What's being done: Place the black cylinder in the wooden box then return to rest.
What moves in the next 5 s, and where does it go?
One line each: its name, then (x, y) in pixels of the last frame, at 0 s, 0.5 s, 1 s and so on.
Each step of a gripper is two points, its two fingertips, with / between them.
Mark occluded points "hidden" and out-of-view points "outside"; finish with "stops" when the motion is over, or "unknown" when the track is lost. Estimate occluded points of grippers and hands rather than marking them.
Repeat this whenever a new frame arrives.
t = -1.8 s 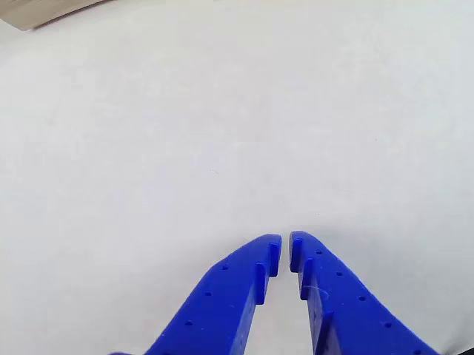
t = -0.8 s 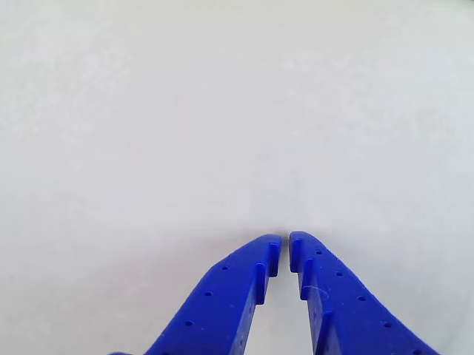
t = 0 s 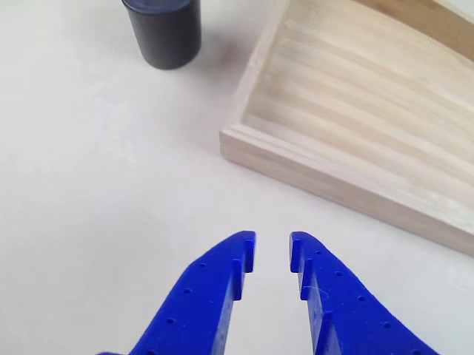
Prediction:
black cylinder: (164, 13) (182, 84) (192, 143) (188, 183) (188, 212) (195, 229) (202, 246) (220, 252) (225, 251) stops
blue gripper: (252, 233)/(294, 234) (190, 230)/(294, 234) (147, 229)/(294, 234) (134, 230)/(294, 234) (128, 230)/(294, 234) (128, 230)/(294, 234) (128, 230)/(294, 234) (149, 229)/(295, 234) (157, 229)/(296, 234) stops

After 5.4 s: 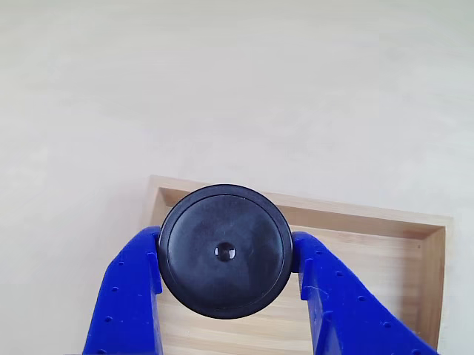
black cylinder: (225, 251) (225, 251) (225, 251) (225, 251) (224, 253) (223, 254) (221, 255) (212, 247) (230, 231) (271, 155) (277, 64)
blue gripper: (157, 229)/(295, 234) (157, 229)/(295, 234) (157, 229)/(295, 234) (157, 229)/(295, 234) (151, 229)/(295, 234) (145, 229)/(295, 234) (139, 229)/(294, 234) (128, 229)/(294, 234) (121, 230)/(294, 234) (159, 229)/(294, 234) (225, 232)/(294, 234)

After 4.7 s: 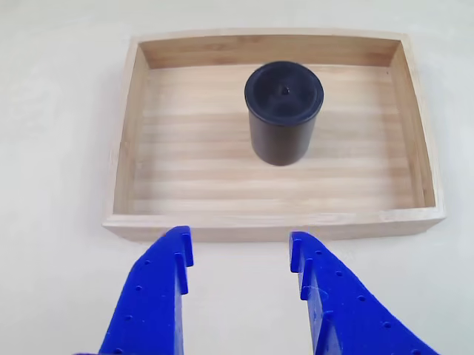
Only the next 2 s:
black cylinder: (283, 112) (272, 32) hidden hidden hidden
blue gripper: (185, 228)/(294, 234) (251, 234)/(294, 234) (278, 237)/(294, 234) stops

